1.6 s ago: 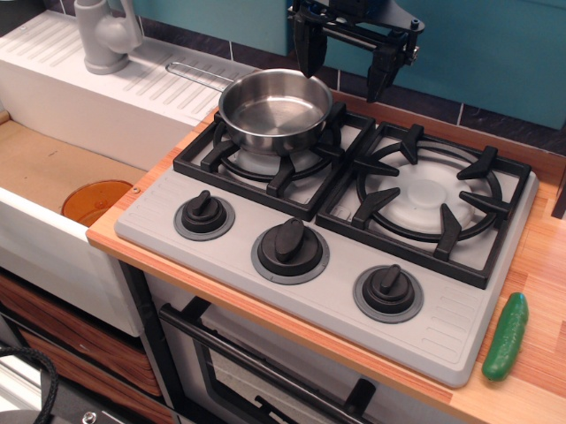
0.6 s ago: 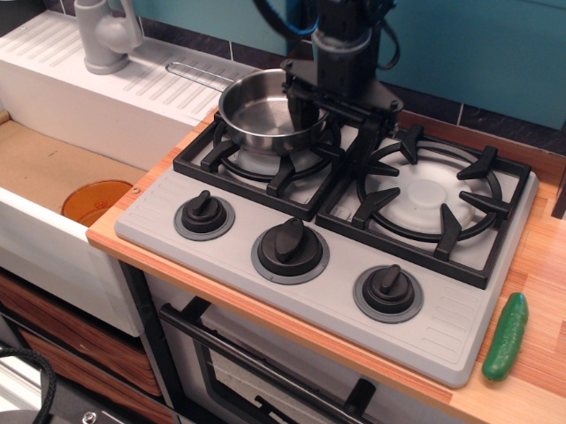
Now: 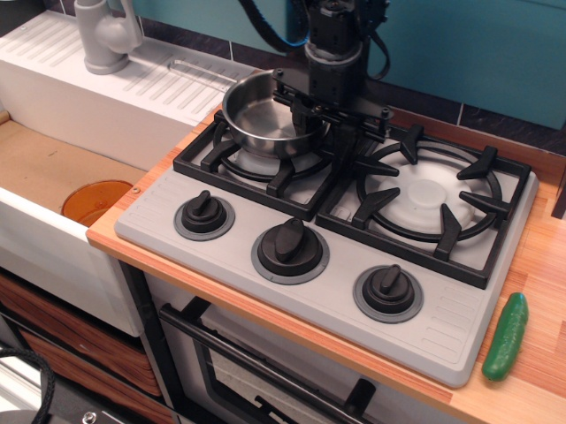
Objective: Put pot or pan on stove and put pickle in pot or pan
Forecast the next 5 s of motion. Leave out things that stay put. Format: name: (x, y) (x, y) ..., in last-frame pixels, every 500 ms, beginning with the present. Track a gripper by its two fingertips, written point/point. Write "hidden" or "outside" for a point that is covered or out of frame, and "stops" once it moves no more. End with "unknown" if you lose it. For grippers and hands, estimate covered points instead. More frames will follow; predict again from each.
small steel pot with wire handle: (276, 113) (292, 92) (308, 70) (355, 60) (443, 94) (456, 130) (456, 172) stops
black robot gripper: (303, 144)/(337, 161) (328, 121)/(354, 134) (353, 98)/(372, 108) (405, 88)/(422, 97) (491, 120)/(510, 137) (497, 132)/(533, 150) (481, 133)/(551, 163) (468, 146)/(547, 184) (468, 178)/(552, 224) (482, 189)/(564, 237) (486, 254)/(564, 302)

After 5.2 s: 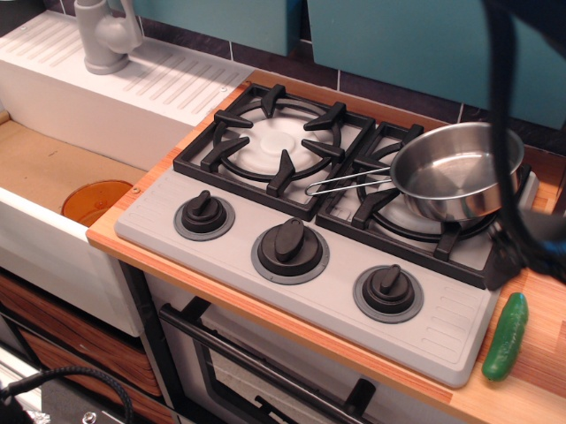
green toy pickle: (506, 337) (506, 337) (506, 337) (506, 337) (506, 337) (506, 337) (530, 358) (538, 368) (537, 328) (505, 235) (455, 183)
black robot gripper: (489, 287)/(564, 335) (475, 310)/(552, 357) (467, 323)/(543, 367) (466, 320)/(541, 362) (466, 320)/(542, 360) (467, 320)/(528, 351) (501, 367)/(537, 382) (509, 378)/(547, 396) (504, 338)/(545, 359) (470, 248)/(511, 268) (426, 181)/(470, 201)

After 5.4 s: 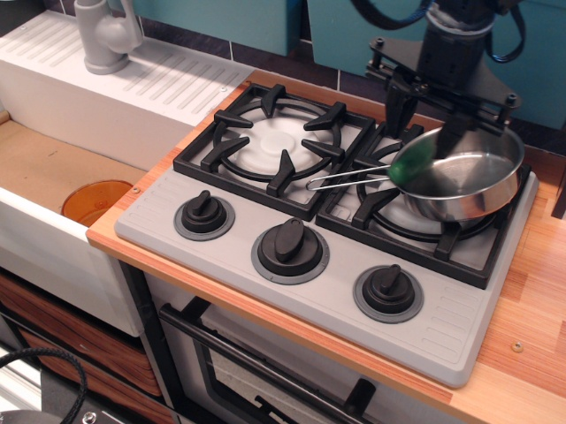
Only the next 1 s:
green toy pickle: (416, 156) (432, 178) (432, 178)
black robot gripper: (393, 137)/(440, 157) (389, 127)/(462, 162) (360, 111)/(431, 148)

